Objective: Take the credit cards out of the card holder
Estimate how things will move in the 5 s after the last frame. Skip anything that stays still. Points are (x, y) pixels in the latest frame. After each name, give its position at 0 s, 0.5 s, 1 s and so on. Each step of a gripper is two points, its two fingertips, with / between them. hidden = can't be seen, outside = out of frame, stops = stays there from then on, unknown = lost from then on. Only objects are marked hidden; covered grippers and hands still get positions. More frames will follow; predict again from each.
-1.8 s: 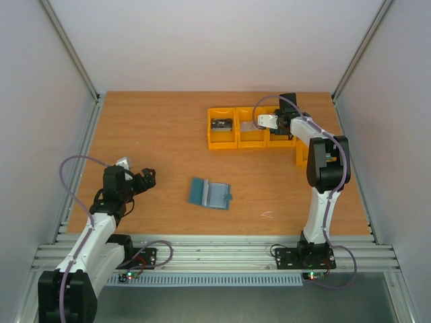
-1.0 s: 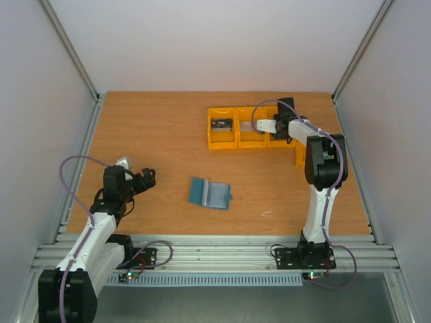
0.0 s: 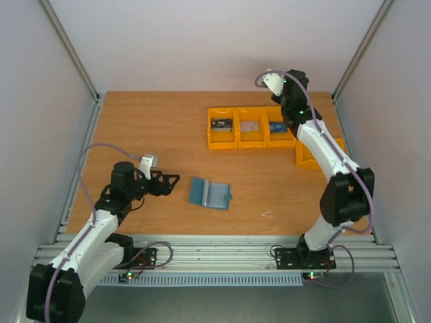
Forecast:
teal card holder: (210, 194) (210, 194) (210, 194) (208, 196) (198, 154) (194, 140) (192, 140) (190, 141) (188, 141) (185, 142) (183, 143)
robot's left gripper: (161, 172)/(179, 177) (186, 180)/(202, 186) (194, 186)/(211, 192) (205, 186)/(206, 186) (193, 139)/(194, 139) (181, 129)/(181, 130) (181, 130)/(182, 130) (179, 131)/(180, 132) (179, 134)/(180, 135) (176, 134)/(185, 151) (179, 140)/(180, 141)
robot's right gripper: (285, 88)/(292, 70) (234, 135)/(250, 126) (224, 187)/(232, 185) (218, 192)/(224, 191) (223, 132)/(231, 119) (221, 135)/(224, 115) (216, 141)/(221, 124) (205, 149)/(209, 129) (191, 146)/(195, 135) (193, 138)/(194, 136) (190, 151)/(194, 136)

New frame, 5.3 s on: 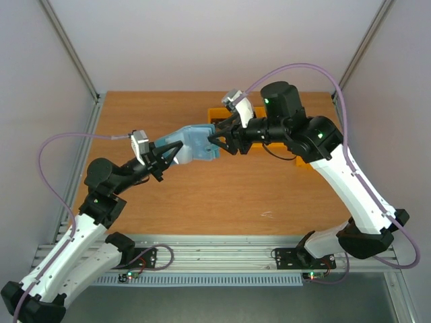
teal card holder: (188, 143) (187, 143) (184, 142) (181, 140) (179, 138) (182, 136) (187, 137) (190, 140) (190, 142) (187, 142) (186, 142)
robot's left gripper: (180, 141)/(180, 142) (180, 141)/(180, 142) (180, 141)/(180, 142) (175, 135)/(183, 145) (172, 128)/(189, 150) (170, 131)/(181, 142) (160, 127)/(177, 144) (155, 126)/(175, 148) (160, 131)/(177, 156) (158, 132)/(170, 146) (168, 142)/(171, 146)
robot's right gripper: (211, 141)/(218, 124) (211, 144)/(218, 125) (195, 149)/(202, 129) (193, 137)/(193, 136) (183, 135)/(184, 133) (182, 133)/(182, 132) (192, 133)/(193, 131) (196, 137)/(197, 136) (196, 138)/(196, 137) (195, 138)/(195, 137) (191, 139)/(191, 138)

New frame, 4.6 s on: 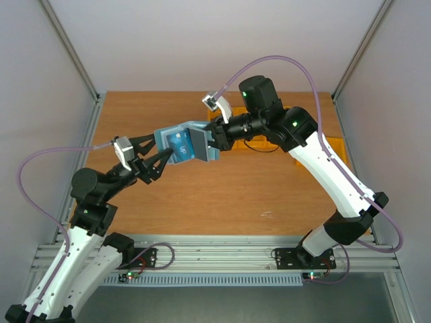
teal card holder: (187, 143) (185, 142) (180, 135) (179, 134) (180, 135) (180, 135) (180, 136) stops
blue VIP credit card: (180, 146) (179, 146) (175, 139) (175, 138) (177, 140) (177, 140) (178, 140) (178, 141) (180, 141) (188, 139) (207, 130)
robot's left gripper: (160, 134)/(171, 148) (170, 146)/(172, 148) (165, 140)/(167, 142) (164, 138)/(165, 139) (168, 141)/(168, 143) stops
robot's right gripper: (193, 139)/(194, 137) (191, 139)/(192, 137) (230, 119)/(237, 111) (192, 142)/(192, 133) (187, 140)/(187, 134) (183, 142)/(183, 141) (186, 144)/(186, 142) (187, 144)/(187, 144) (190, 144)/(190, 143) (198, 142)/(198, 141) (218, 132)/(218, 132)

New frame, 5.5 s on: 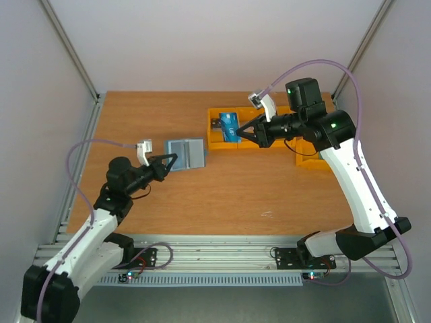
teal card holder: (185, 154) (183, 179) (178, 181) stops
blue VIP credit card: (230, 127) (232, 143) (222, 149) (203, 169) (191, 174) (178, 135) (172, 121) (171, 117) (170, 117) (186, 112) hidden
robot's left gripper: (175, 155)/(176, 155) (172, 178)/(173, 177) (143, 172)/(158, 167) (175, 154)/(182, 169) (189, 181)/(189, 182) (177, 141)/(177, 141) (164, 121)/(164, 121) (164, 121)/(164, 121) (164, 120)/(164, 120) (163, 126)/(163, 115) (149, 143)/(157, 130)
robot's right gripper: (238, 132)/(238, 131) (239, 147)/(239, 147) (233, 151)/(233, 151) (211, 170)/(211, 170) (203, 179)/(203, 179) (204, 170)/(202, 150) (167, 143)/(162, 135) (173, 123)/(171, 119) (171, 123)/(171, 123) (173, 117)/(173, 117) (248, 111)/(248, 110)

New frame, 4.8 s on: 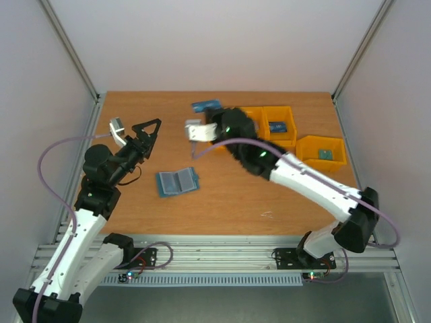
blue VIP credit card: (206, 106) hidden hidden (277, 127) (277, 127) hidden hidden hidden (277, 125) (277, 125) hidden
robot's left gripper: (155, 133)/(159, 121) (140, 158)/(154, 145) (125, 175)/(142, 160) stops
robot's right gripper: (207, 108)/(207, 108) (275, 132)/(275, 132) (281, 126)/(281, 126) (279, 118)/(279, 117) (278, 119)/(278, 119) (277, 124)/(277, 123) (279, 129)/(276, 122) (283, 117)/(280, 108) (275, 108)/(277, 106) (278, 132)/(278, 132) (278, 139)/(279, 138)

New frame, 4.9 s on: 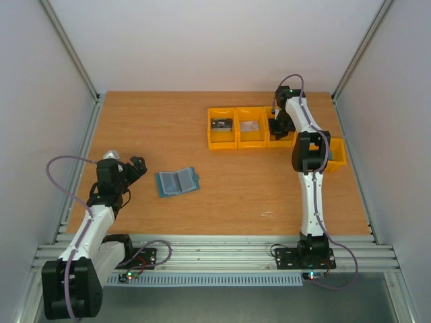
teal card holder: (177, 182) (177, 182) (177, 182) (177, 182) (177, 182) (178, 182) (180, 182) (183, 171) (186, 151) (187, 147) (187, 146)
robot's left gripper: (125, 172)/(142, 159) (125, 173)/(142, 159) (125, 173)/(142, 159) (125, 171)/(142, 158) (134, 171)/(150, 159) (152, 180)/(165, 170) (163, 174)/(171, 170) (176, 173)/(176, 172) (173, 144)/(173, 144) (169, 140)/(169, 141) (168, 140)/(169, 140)
robot's right gripper: (278, 139)/(279, 139) (276, 133)/(277, 133) (274, 127)/(275, 127) (275, 120)/(277, 120) (226, 129)/(232, 124) (185, 169)/(192, 163) (187, 171)/(194, 165) (189, 173)/(195, 167) (202, 140)/(209, 128) (208, 148)/(212, 122) (197, 145)/(197, 142)

